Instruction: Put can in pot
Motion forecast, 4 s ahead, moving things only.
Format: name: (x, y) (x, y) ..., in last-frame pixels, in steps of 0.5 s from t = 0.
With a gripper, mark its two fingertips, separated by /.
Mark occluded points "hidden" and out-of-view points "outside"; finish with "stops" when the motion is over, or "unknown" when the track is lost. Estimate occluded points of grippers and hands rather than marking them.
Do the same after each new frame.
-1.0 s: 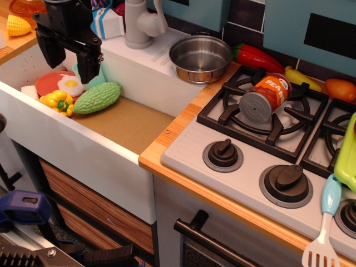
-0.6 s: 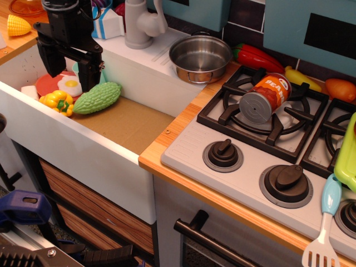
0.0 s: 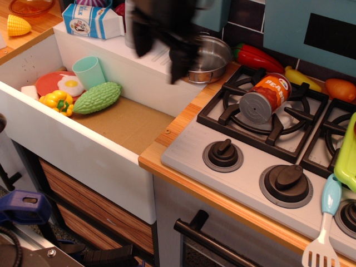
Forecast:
orange can of beans: (265, 98) (265, 98) (265, 98) (265, 98) (263, 98) (263, 91) (203, 31) (191, 37) (200, 57)
black robot gripper: (141, 56)/(174, 83) (219, 43)/(258, 64) (255, 53)/(296, 73) (246, 74)/(286, 94) (239, 96)/(277, 117) (238, 90)/(273, 112) (186, 40)/(210, 56) (177, 40)/(195, 57) (188, 43)/(210, 65)

